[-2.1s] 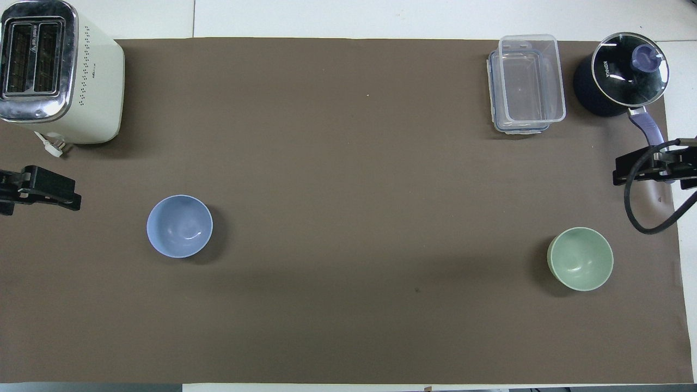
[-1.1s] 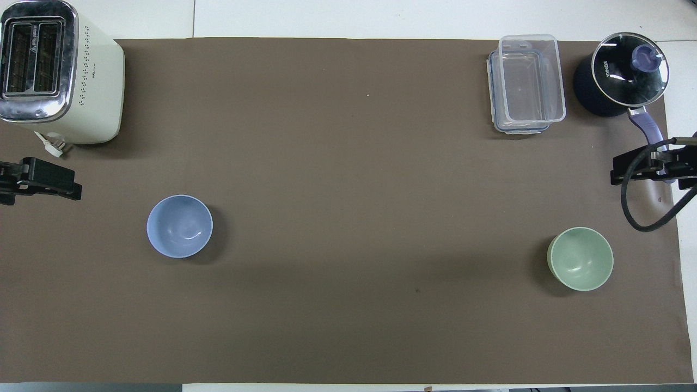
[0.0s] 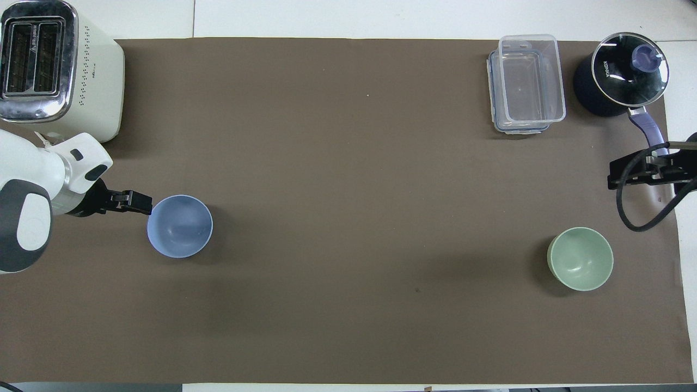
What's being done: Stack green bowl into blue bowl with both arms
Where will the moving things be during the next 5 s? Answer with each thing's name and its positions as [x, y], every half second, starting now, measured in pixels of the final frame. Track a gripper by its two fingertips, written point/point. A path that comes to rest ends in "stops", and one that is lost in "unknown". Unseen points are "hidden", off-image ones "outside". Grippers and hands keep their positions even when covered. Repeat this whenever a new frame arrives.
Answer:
blue bowl: [180, 226] [180, 226] [180, 226] [182, 226] [206, 200] [309, 224] [343, 234] stops
green bowl: [580, 259] [580, 259] [580, 259] [580, 259] [580, 259] [580, 259] [586, 251] [556, 240] [473, 224] [398, 222] [349, 228]
robot's left gripper: [156, 213]/[116, 212] [162, 221]/[127, 219] [168, 227]/[143, 225] [156, 221]/[154, 221] [237, 196]/[235, 196] [311, 234]/[309, 234] [315, 234]/[313, 235] [328, 234]/[303, 236] [239, 184]/[196, 192] [144, 165]/[93, 172] [94, 182]/[35, 184]
robot's right gripper: [678, 199]/[620, 195] [658, 239]/[610, 238] [646, 250]/[602, 250] [635, 251]/[595, 250] [626, 257]/[591, 256] [606, 257]/[595, 258] [611, 251]/[609, 251] [578, 231]/[576, 231] [494, 224]/[492, 224] [414, 225]/[412, 225] [380, 229]/[378, 229]

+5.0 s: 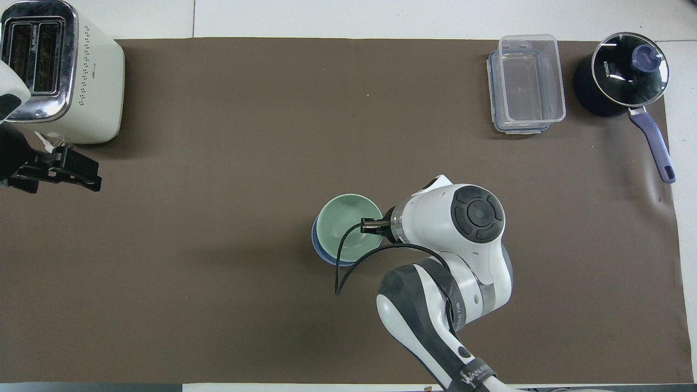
robot's left gripper: [95, 181]/[35, 184] [90, 198]/[29, 201] [88, 197]/[27, 199] [78, 192]/[17, 196] stops
robot's right gripper: [380, 229]/[378, 229] [370, 233]/[368, 233] [374, 230]/[372, 230] [373, 229]/[372, 229] [376, 228]/[369, 229] [414, 208]/[374, 205] [507, 178]/[464, 168] [591, 178]/[544, 170] [640, 172]/[584, 164] [670, 174]/[608, 166] [668, 176]/[606, 170]

